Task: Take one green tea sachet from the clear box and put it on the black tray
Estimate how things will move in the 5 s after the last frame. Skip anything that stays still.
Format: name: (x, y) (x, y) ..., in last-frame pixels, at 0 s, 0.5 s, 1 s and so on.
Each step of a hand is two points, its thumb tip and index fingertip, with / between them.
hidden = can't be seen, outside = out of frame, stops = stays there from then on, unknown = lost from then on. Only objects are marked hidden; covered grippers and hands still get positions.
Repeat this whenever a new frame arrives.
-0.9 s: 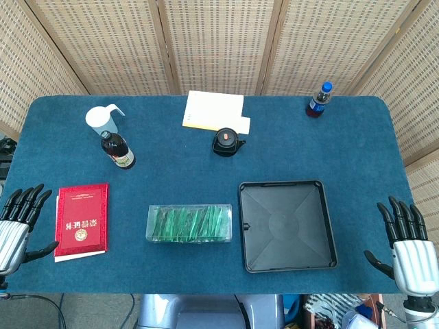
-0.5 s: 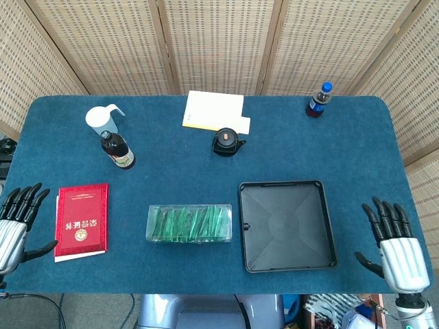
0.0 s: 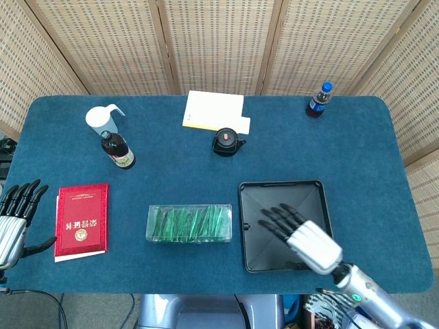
clear plastic box: (189, 223) (189, 223) (189, 223) (189, 221) (188, 217) (186, 213) (186, 205) (187, 202) stops
left robot hand: (56, 239)/(48, 186) (54, 236)/(46, 184) (53, 233)/(43, 181) (53, 232)/(42, 179) (52, 231)/(41, 178) (50, 230)/(37, 177) (47, 228)/(31, 174) (46, 227)/(30, 173) (48, 228)/(35, 174) (50, 228)/(39, 175) (50, 228)/(39, 175)
right robot hand: (287, 255)/(259, 221) (240, 254)/(203, 219) (213, 243)/(183, 215) (196, 233)/(173, 210) (194, 221)/(178, 202) (192, 201)/(179, 184) (188, 184)/(176, 166) (186, 188)/(173, 172) (187, 207)/(176, 191) (190, 217)/(182, 202) (192, 216)/(184, 201)

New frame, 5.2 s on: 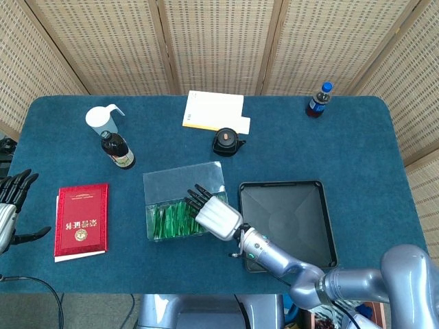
green tea sachet: hidden hidden hidden hidden hidden hidden hidden hidden hidden (285, 209) (294, 223)
left robot hand: (50, 228)/(38, 174) (51, 228)/(38, 174) (51, 227)/(38, 173) (51, 227)/(38, 173) (51, 227)/(38, 173) (51, 227)/(39, 173) (51, 227)/(39, 173) (51, 228)/(38, 174) (51, 230)/(39, 177) (53, 233)/(42, 180) (56, 236)/(48, 183)
right robot hand: (193, 215)/(185, 199) (192, 216)/(186, 201) (191, 216)/(184, 202) (193, 215)/(186, 200) (192, 215)/(184, 199) (191, 214)/(183, 199) (191, 211)/(182, 195) (195, 204)/(184, 184) (232, 192)/(224, 169) (282, 200)/(273, 176) (303, 221)/(285, 190)

